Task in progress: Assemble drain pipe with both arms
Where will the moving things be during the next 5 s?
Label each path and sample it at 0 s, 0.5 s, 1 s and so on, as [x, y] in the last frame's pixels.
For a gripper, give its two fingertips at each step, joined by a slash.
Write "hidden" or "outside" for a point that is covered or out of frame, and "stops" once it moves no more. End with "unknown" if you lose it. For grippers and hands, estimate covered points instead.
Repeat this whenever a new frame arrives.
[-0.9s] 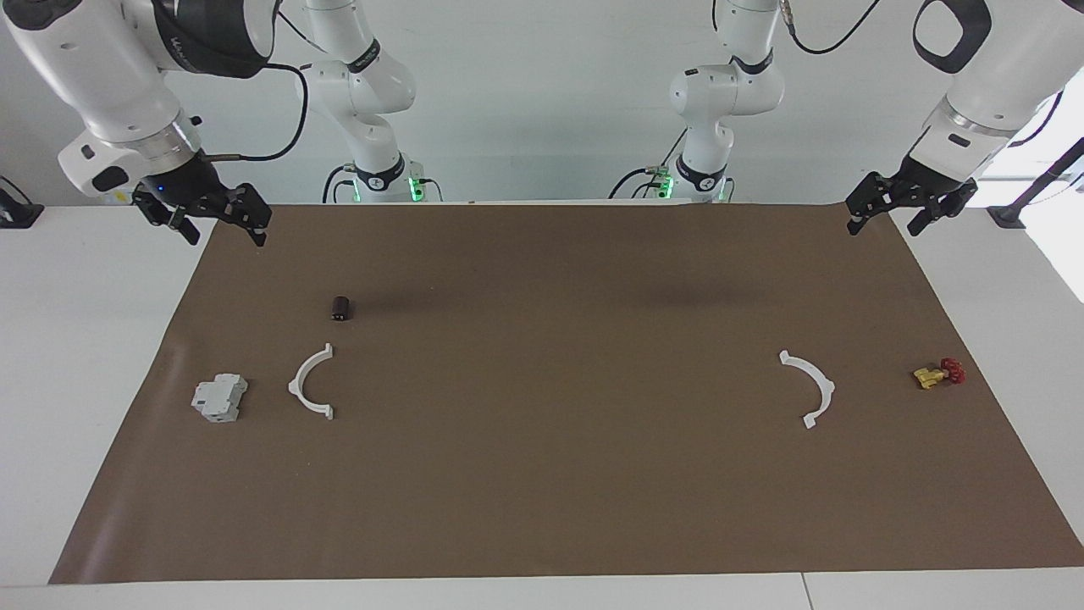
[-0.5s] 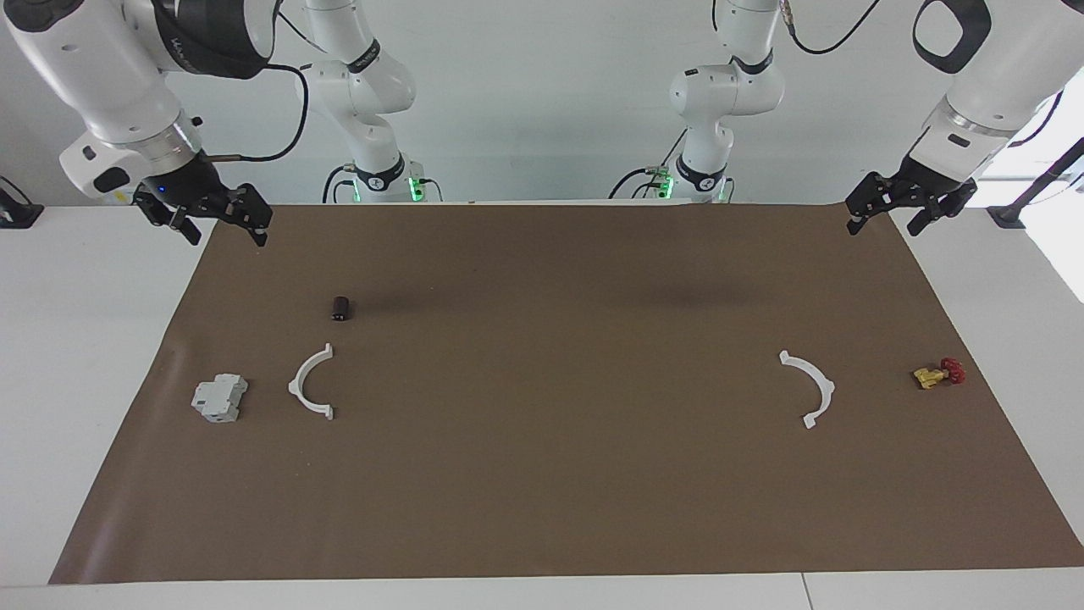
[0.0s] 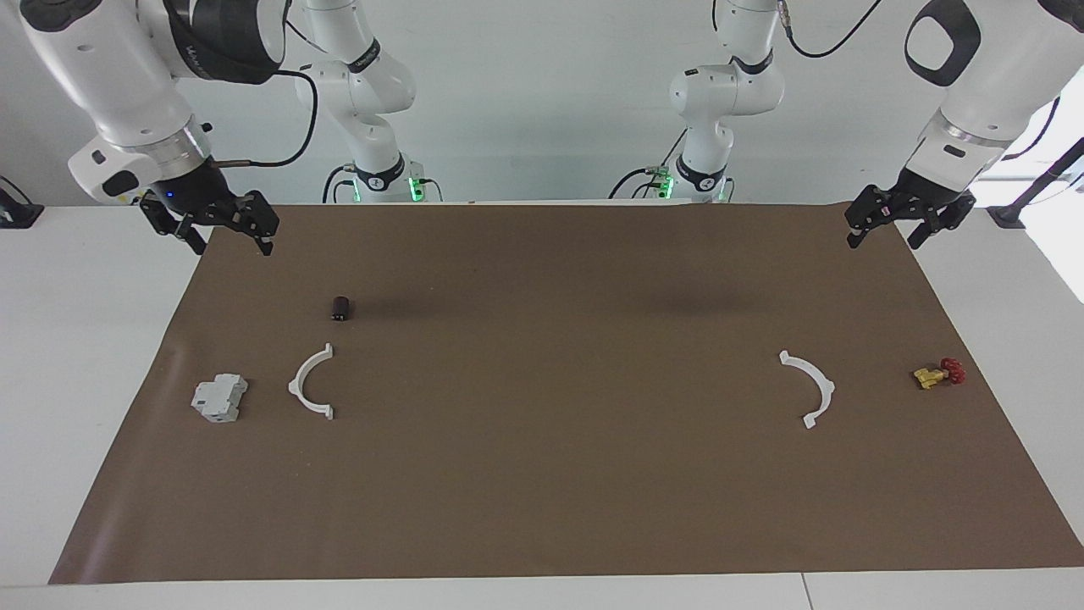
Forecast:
white half-ring pipe clamp: [312, 381] [312, 381] [312, 381] [312, 381] [312, 381] [313, 380] [441, 377] [507, 385] [517, 391] stops
white half-ring pipe clamp: [811, 388] [811, 388] [811, 388] [811, 388] [811, 388] [810, 385] [814, 375] [818, 359] [800, 354] [710, 372] [656, 387]
robot's left gripper: [856, 242]/[913, 242] [844, 286]/[898, 286] [826, 352]/[876, 351] [813, 379]/[854, 378] [811, 386]/[844, 385] [822, 388]/[832, 387] [826, 380]/[836, 380] [835, 354]/[845, 354] [817, 356]/[828, 356] [720, 373]/[731, 373] [634, 394]/[645, 394]
robot's right gripper: [203, 249]/[265, 250] [246, 333]/[305, 331] [255, 387]/[308, 375] [275, 399]/[319, 387] [282, 396]/[311, 387] [295, 396]/[306, 392] [443, 383]/[454, 382] [497, 396]/[508, 395] [491, 395]/[505, 393] [480, 396]/[523, 390] [389, 383]/[447, 384]

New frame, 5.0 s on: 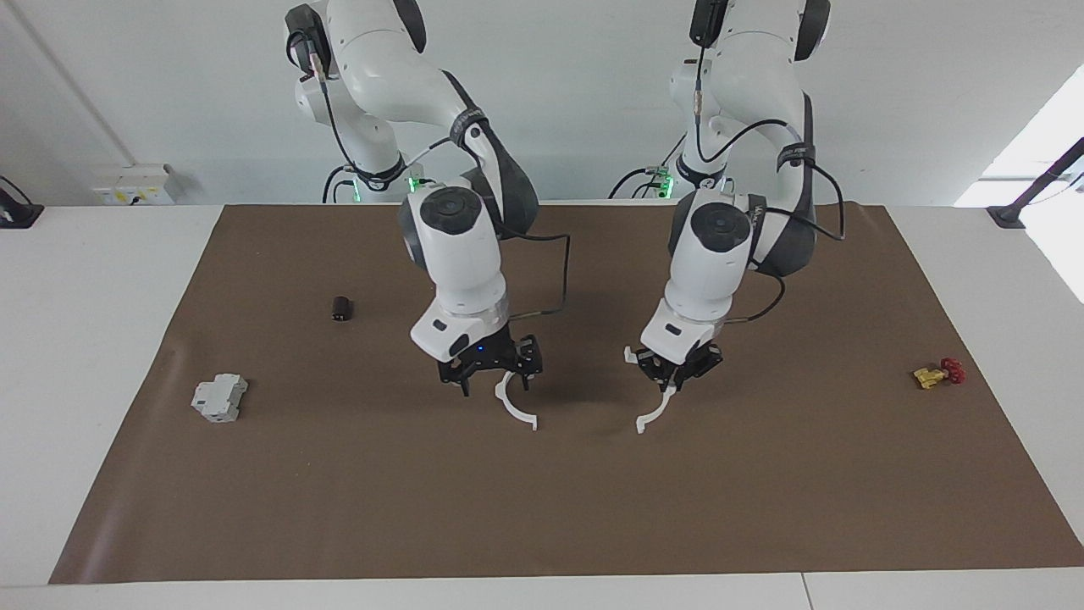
white half-ring pipe clamp: [654, 388] [596, 394] [572, 392] [556, 390] stops
robot's left gripper: [631, 395]/[642, 394] [600, 396]/[611, 395] [574, 393]/[584, 392] [566, 389]/[577, 389] [567, 390]/[577, 389] [565, 392]/[575, 391] [557, 391]/[602, 387] [665, 378]/[714, 366] [768, 348]/[817, 336] [837, 278]/[890, 270] [862, 233]/[916, 228]
robot's right gripper: [379, 379]/[437, 380] [292, 304]/[351, 311] [258, 256]/[318, 261] [244, 232]/[302, 237] [242, 231]/[302, 235] [244, 232]/[304, 235] [231, 222]/[291, 225] [217, 219]/[276, 224] stops

